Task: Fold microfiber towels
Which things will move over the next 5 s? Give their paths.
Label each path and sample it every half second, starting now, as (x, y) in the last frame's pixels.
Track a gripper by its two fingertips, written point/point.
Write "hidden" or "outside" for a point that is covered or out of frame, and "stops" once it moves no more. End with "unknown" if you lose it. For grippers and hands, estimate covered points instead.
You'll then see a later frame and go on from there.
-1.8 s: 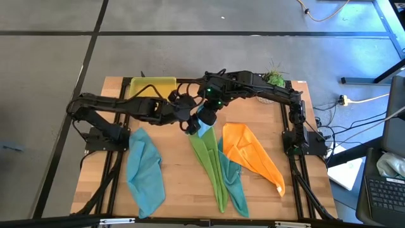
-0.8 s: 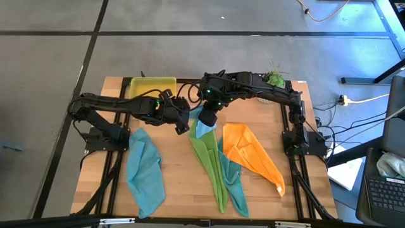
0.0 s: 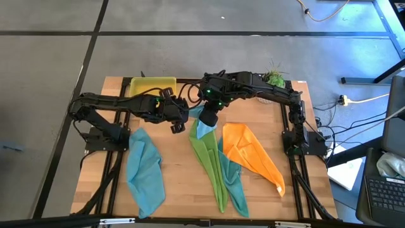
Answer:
light blue microfiber towel: (202, 122) (202, 121) (201, 119) (198, 110) (189, 117) (184, 145) (178, 157) (182, 159) (185, 150) (185, 154) (185, 158)
robot's left gripper: (180, 103)/(182, 112) (179, 111)/(179, 113) (177, 109)/(177, 109) (173, 90)/(173, 90) (163, 117)/(163, 117) (157, 139)/(157, 139) (156, 151)/(156, 151) (162, 138)/(162, 138) (166, 126)/(166, 126) (162, 142)/(162, 142) (161, 156)/(161, 156)
robot's right gripper: (204, 110)/(205, 109) (205, 110)/(205, 110) (205, 110)/(206, 110) (207, 94)/(207, 94) (198, 121)/(198, 120) (195, 138)/(195, 138) (193, 157)/(193, 157) (200, 136)/(200, 136) (200, 125)/(200, 124) (198, 141)/(198, 141) (200, 157)/(200, 157)

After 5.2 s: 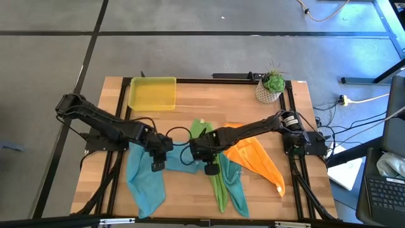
light blue microfiber towel: (185, 159) (185, 159) (185, 160) (185, 160) (185, 160) (185, 160) (185, 160) (183, 161) (181, 162) (177, 159) (165, 135)
robot's left gripper: (166, 160)/(166, 160) (167, 166)/(167, 166) (167, 162)/(168, 167) (165, 142)/(166, 148) (180, 140)/(180, 145) (191, 141)/(189, 146) (188, 144)/(186, 149) (187, 147)/(186, 151) (186, 156)/(184, 159) (172, 150)/(172, 151) (160, 126)/(160, 126)
robot's right gripper: (203, 160)/(203, 159) (206, 161)/(206, 159) (206, 161)/(206, 159) (200, 151)/(202, 148) (207, 130)/(210, 125) (220, 121)/(223, 114) (227, 123)/(230, 116) (227, 123)/(229, 116) (226, 124)/(229, 116) (226, 123)/(229, 115) (227, 116)/(228, 108)

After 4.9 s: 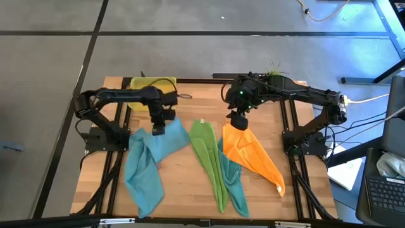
light blue microfiber towel: (167, 139) (156, 116) (151, 103) (152, 99) (153, 96) (155, 95) (155, 95) stops
robot's left gripper: (162, 131)/(162, 131) (153, 108)/(153, 108) (147, 93)/(147, 93) (150, 88)/(150, 88) (150, 89)/(150, 89) (154, 85)/(154, 86) (151, 76)/(153, 81) (148, 89)/(151, 93) (146, 100)/(149, 103) (149, 100)/(151, 104) (152, 97)/(151, 101)
robot's right gripper: (227, 117)/(228, 109) (225, 105)/(227, 97) (222, 94)/(225, 87) (222, 95)/(225, 88) (223, 97)/(226, 89) stops

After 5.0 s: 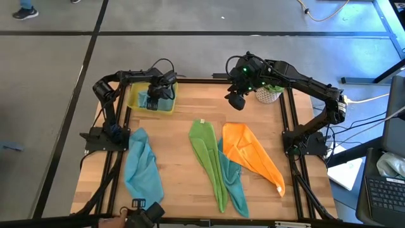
robot's left gripper: (152, 97)/(151, 101) (149, 90)/(148, 94) (145, 90)/(146, 95) (161, 115)/(162, 118) (166, 115)/(166, 120) (160, 108)/(160, 112) (146, 108)/(148, 112) (161, 111)/(165, 114) (170, 110)/(174, 112) (167, 106)/(170, 108) (166, 104)/(169, 107)
robot's right gripper: (225, 98)/(228, 91) (225, 98)/(228, 91) (224, 97)/(227, 91) (224, 98)/(227, 91) (225, 99)/(227, 92) (224, 103)/(226, 96) (224, 102)/(226, 95) (212, 114)/(213, 109) (205, 120)/(207, 115) (203, 125)/(206, 120) (205, 127)/(207, 124)

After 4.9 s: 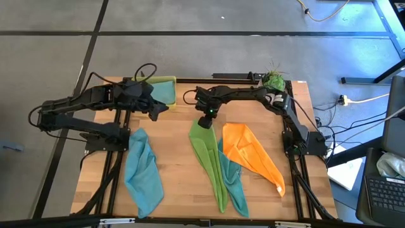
green microfiber towel: (209, 158) (209, 159) (201, 146) (199, 144) (198, 142) (198, 142) (199, 142) (197, 143) (196, 144) (182, 156) (159, 152)
robot's left gripper: (166, 105)/(168, 108) (165, 100)/(168, 103) (170, 99)/(173, 103) (178, 111)/(179, 117) (181, 109)/(182, 116) (183, 116)/(184, 123) (184, 115)/(186, 122) (185, 116)/(186, 118) (189, 126)/(189, 126) (170, 130)/(170, 130) (159, 133)/(159, 133)
robot's right gripper: (205, 128)/(208, 123) (207, 127)/(207, 127) (193, 117)/(193, 117) (192, 119)/(192, 119) (193, 119)/(193, 119) (194, 116)/(194, 116) (194, 116)/(194, 116) (195, 116)/(195, 116) (193, 116)/(193, 115) (182, 124)/(180, 121) (163, 128)/(158, 119)

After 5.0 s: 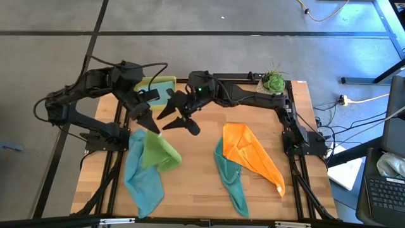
green microfiber towel: (159, 152) (163, 152) (167, 152) (168, 152) (165, 150) (164, 150) (164, 149) (164, 148) (164, 148) (164, 148) (175, 140)
robot's left gripper: (159, 133)/(159, 133) (162, 133)/(162, 133) (162, 133)/(162, 133) (162, 132)/(162, 132) (161, 131)/(161, 131) (161, 131)/(161, 131) (162, 130)/(162, 130) (163, 130)/(163, 130) (163, 130)/(163, 130) (163, 130)/(163, 130) (163, 124)/(163, 124)
robot's right gripper: (163, 128)/(158, 119) (169, 145)/(163, 136) (181, 152)/(176, 146) (187, 159)/(184, 156) (194, 163)/(193, 160) (192, 152)/(191, 151) (196, 151)/(194, 148) (193, 146)/(192, 140) (190, 138)/(189, 132) (190, 141)/(189, 138) (197, 126)/(197, 126)

